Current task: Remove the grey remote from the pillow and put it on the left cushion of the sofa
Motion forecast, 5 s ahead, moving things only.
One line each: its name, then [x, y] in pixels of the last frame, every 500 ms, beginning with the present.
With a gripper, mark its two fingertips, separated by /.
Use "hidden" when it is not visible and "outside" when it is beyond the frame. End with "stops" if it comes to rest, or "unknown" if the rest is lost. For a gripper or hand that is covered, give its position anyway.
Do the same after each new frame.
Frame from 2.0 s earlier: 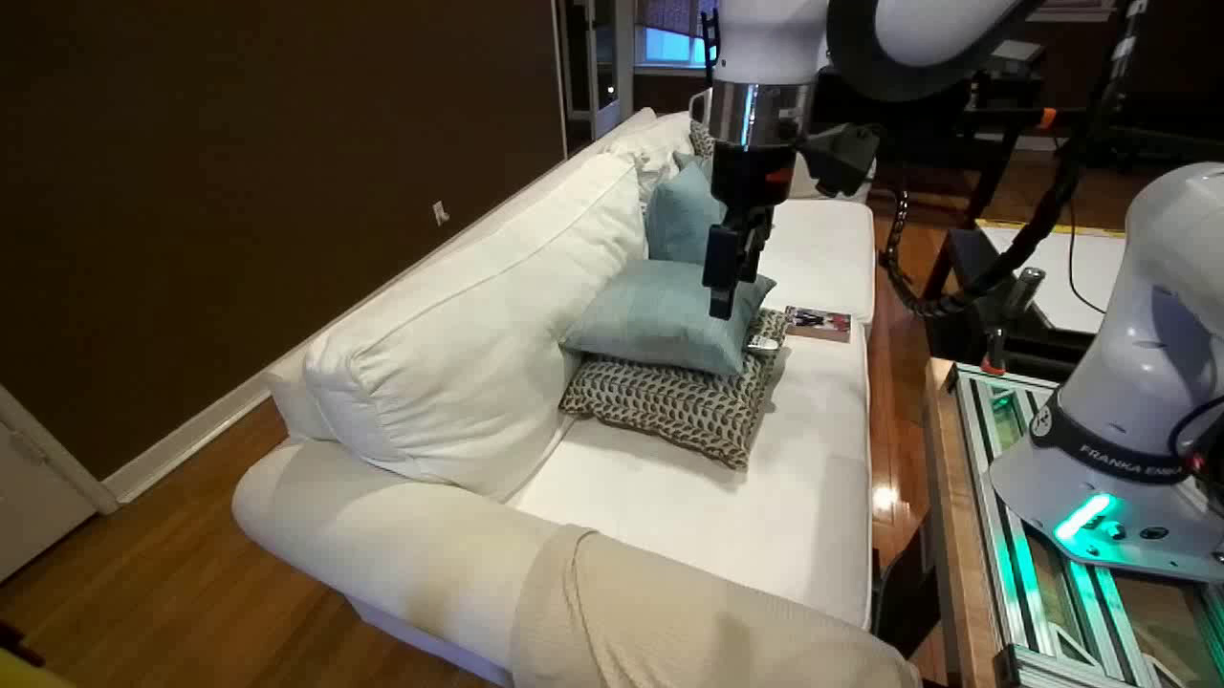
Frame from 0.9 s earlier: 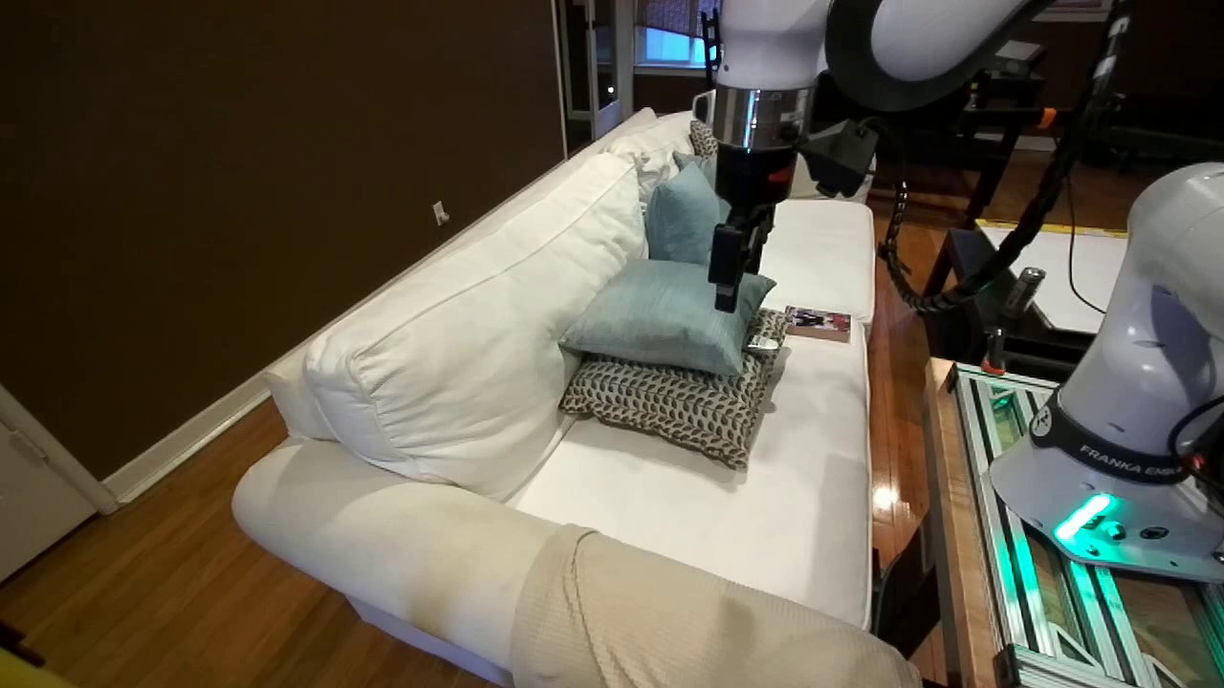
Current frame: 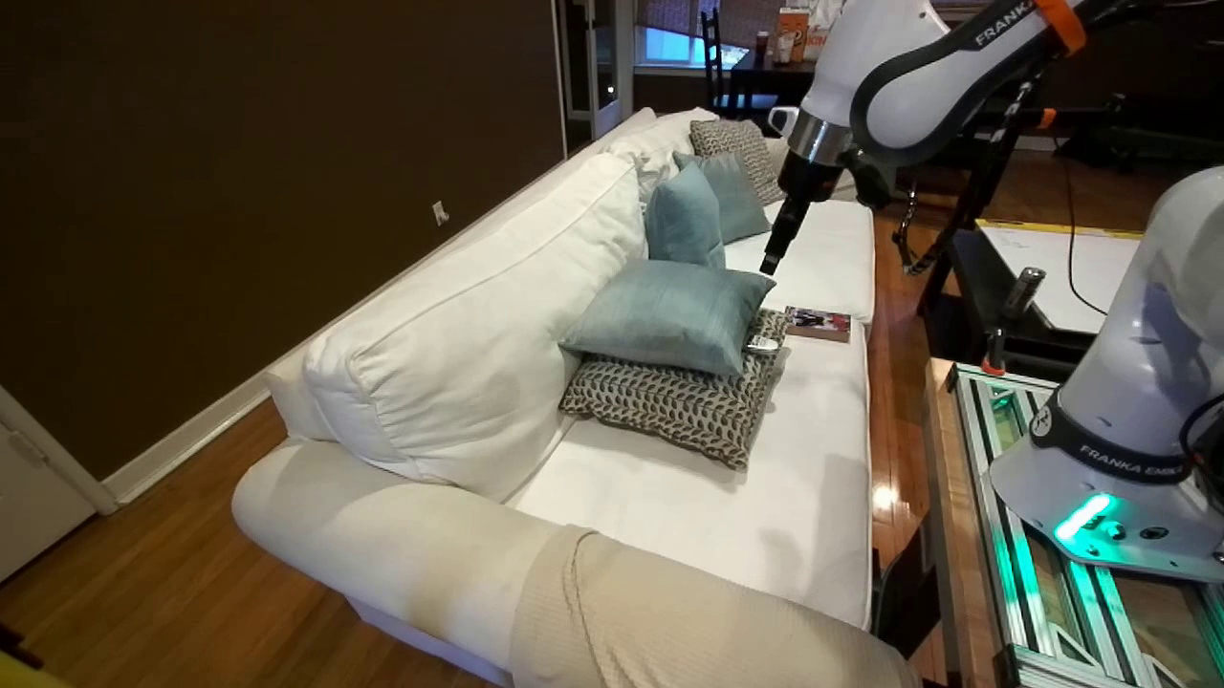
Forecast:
gripper: [778, 245]/[766, 272] [775, 243]/[764, 271] [804, 282]/[797, 304] [825, 293]/[820, 315] [827, 300]/[819, 323] [816, 302]/[812, 327] [800, 310]/[793, 337] [790, 321]/[782, 346] [779, 327]/[771, 351] [770, 328]/[760, 353] [763, 328]/[753, 351]

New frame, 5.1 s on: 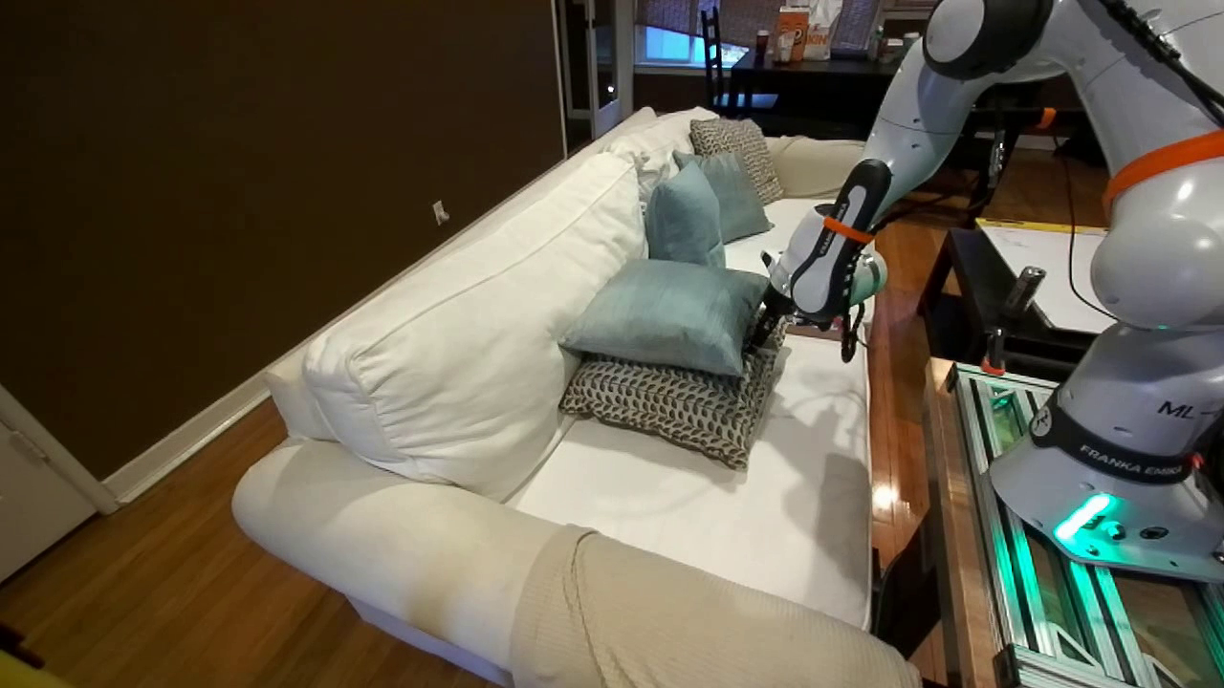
grey remote: [744, 340] [745, 340] [748, 340] [766, 348] [784, 356] [795, 354] [805, 351] [815, 348] [824, 349] [822, 355] [812, 366]
gripper: [760, 331]/[752, 350] [757, 335]/[751, 348] [760, 337]/[755, 349] [775, 342]/[770, 355] [795, 352]/[790, 364] [813, 351]/[807, 364] [827, 347]/[816, 358] [833, 347]/[816, 354] [845, 353]/[824, 354] [834, 359]/[814, 357] [825, 365]/[804, 362]

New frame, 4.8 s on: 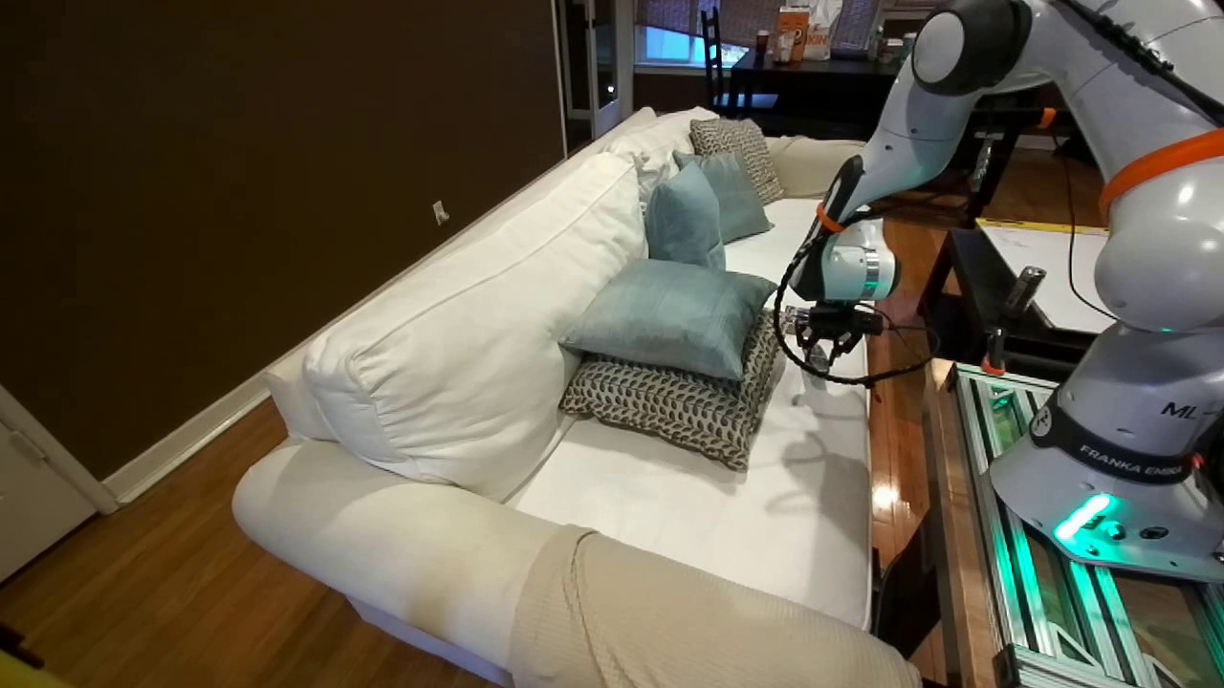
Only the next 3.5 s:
gripper: [829, 363]/[809, 360] [819, 369]/[798, 365] [821, 369]/[783, 362] [835, 350]/[796, 349] [862, 317]/[826, 323] [888, 290]/[855, 297] [896, 270]/[864, 280] [896, 271]/[864, 281]

